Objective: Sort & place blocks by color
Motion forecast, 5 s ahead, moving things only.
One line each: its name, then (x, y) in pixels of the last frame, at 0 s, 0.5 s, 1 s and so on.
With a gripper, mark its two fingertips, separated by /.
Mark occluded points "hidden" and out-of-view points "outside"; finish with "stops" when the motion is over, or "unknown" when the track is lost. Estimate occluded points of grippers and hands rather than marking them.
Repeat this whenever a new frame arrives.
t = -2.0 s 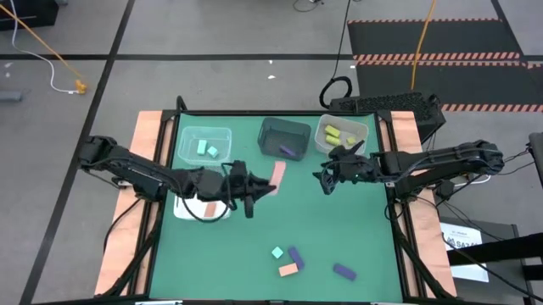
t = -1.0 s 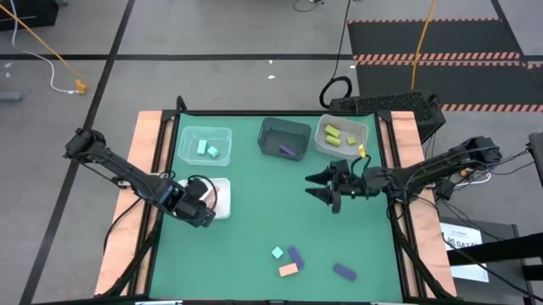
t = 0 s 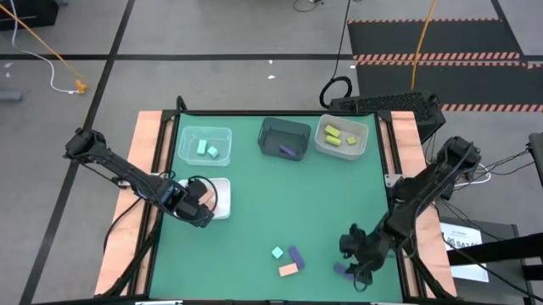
purple block: (344, 272) (344, 272) (344, 272) hidden (336, 236) (312, 199) (292, 152) (278, 143) stops
robot's left gripper: (197, 203)/(205, 210) (198, 203)/(205, 209) (198, 202)/(205, 209) (200, 199)/(207, 207) (207, 203)/(213, 210) (246, 205)/(248, 214) (257, 153)/(261, 165) (269, 145)/(275, 157) (270, 134)/(276, 144) (274, 137)/(277, 142) (276, 139)/(280, 146)
robot's right gripper: (345, 273)/(344, 260) (342, 277)/(343, 263) (339, 272)/(341, 259) (343, 260)/(344, 255) (336, 246)/(337, 241) (309, 199)/(312, 194) (291, 146)/(294, 141) (276, 138)/(279, 134) stops

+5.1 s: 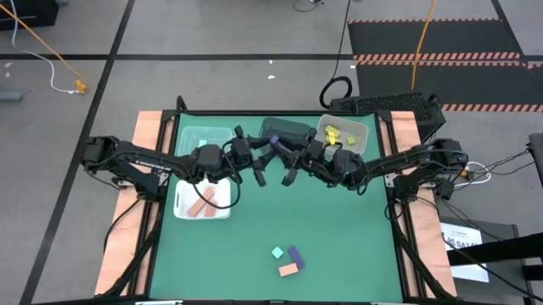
purple block: (274, 144) (274, 142) (275, 141) (276, 143) (278, 143) (280, 133) (284, 131) hidden hidden (272, 137) (272, 137)
robot's left gripper: (276, 138)/(281, 148) (276, 139)/(278, 143) (277, 141)/(279, 144) (281, 149)/(282, 153) (282, 145)/(282, 149) (282, 134)/(283, 136) (282, 132)/(284, 134) (273, 128)/(276, 131) (292, 145)/(294, 148) (280, 205)/(280, 211) (272, 235)/(266, 248)
robot's right gripper: (273, 142)/(276, 137) (274, 140)/(277, 135) (280, 145)/(286, 136) (309, 151)/(316, 141) (321, 157)/(329, 147) (330, 150)/(338, 140) (332, 143)/(341, 134) (327, 142)/(336, 134) (310, 154)/(315, 145) (313, 161)/(316, 152) (312, 173)/(314, 163)

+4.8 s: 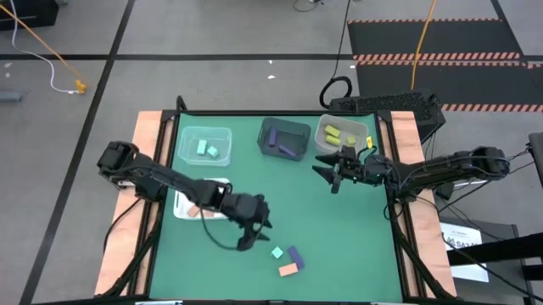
teal cube: (277, 252) (277, 252) (277, 252) (278, 252) (278, 252) (279, 251) (283, 244) (286, 209) (287, 173) (286, 149) hidden
robot's left gripper: (272, 227)/(270, 238) (278, 241)/(272, 253) (279, 247)/(272, 259) (281, 245)/(274, 257) (282, 244)/(275, 256) (283, 244)/(276, 256) (287, 249)/(283, 255) (288, 231)/(284, 239) (291, 164)/(292, 173) (288, 141)/(292, 151) (277, 137)/(282, 144)
robot's right gripper: (312, 166)/(315, 158) (312, 178)/(314, 168) stops

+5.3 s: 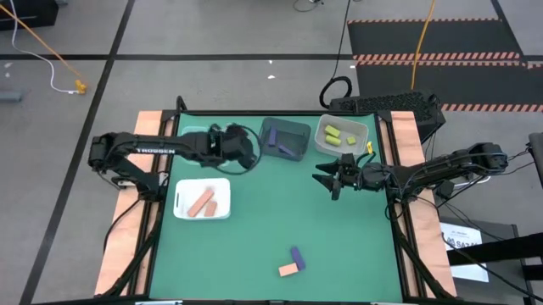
robot's left gripper: (240, 137)/(246, 142) (206, 137)/(212, 141) (204, 146)/(215, 150) (216, 137)/(230, 142) (229, 144)/(241, 149) (262, 178)/(267, 188) (257, 212)/(259, 224) (249, 228)/(249, 244) stops
robot's right gripper: (312, 175)/(315, 167) (312, 175)/(315, 167) (313, 171)/(317, 163) (311, 170)/(315, 161) (311, 185)/(313, 174) (302, 215)/(301, 202) (287, 234)/(291, 225) (291, 251)/(298, 243) (291, 253)/(300, 245) (297, 247)/(300, 243) (295, 246)/(297, 241)

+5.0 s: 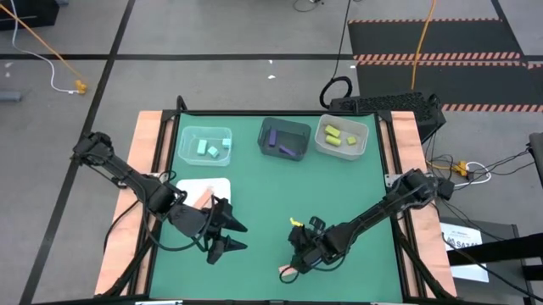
purple block: hidden hidden (288, 189) (294, 188) (303, 182) (304, 172) (298, 173) (297, 168) (296, 164) (295, 150) (292, 139)
robot's left gripper: (247, 231)/(247, 247) (250, 231)/(249, 247) (260, 217)/(259, 234) (264, 203)/(265, 218) (269, 183)/(272, 198) (291, 166)/(295, 180) (298, 159)/(302, 172) (299, 157)/(303, 168) (299, 158)/(300, 162) (298, 146)/(299, 150) (297, 133)/(298, 138)
robot's right gripper: (295, 246)/(297, 241) (283, 204)/(286, 200) (278, 182)/(281, 177) (300, 172)/(299, 171) (304, 168)/(301, 167) (304, 162)/(302, 159) (295, 167)/(294, 162) (296, 164)/(294, 159) (293, 163)/(292, 154) (305, 155)/(306, 143) (310, 162)/(314, 152)

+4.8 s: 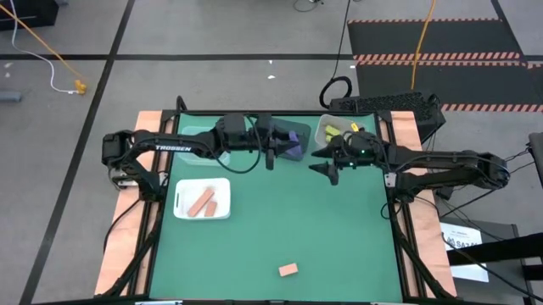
purple block: (294, 142) (288, 134) hidden hidden (294, 147) stops
short pink block: (288, 269) (288, 269) (288, 269) (288, 269) (288, 269) (288, 269) (288, 269) (288, 269) (288, 269) (288, 267) (285, 252)
robot's left gripper: (298, 137)/(299, 143) (288, 127)/(290, 132) (283, 129)/(286, 133) (281, 129)/(287, 133) (287, 137)/(292, 142) (292, 175)/(293, 182) (288, 213)/(287, 221) (275, 248)/(273, 258) (268, 262)/(264, 274) (268, 260)/(264, 272) (269, 255)/(267, 267)
robot's right gripper: (308, 165)/(311, 154) (312, 161)/(318, 152) (311, 160)/(317, 153) (312, 171)/(318, 164) (312, 185)/(316, 175) (311, 215)/(310, 202) (298, 247)/(293, 234) (289, 277)/(284, 262) (290, 277)/(284, 260) (292, 279)/(287, 263) (287, 272)/(286, 266)

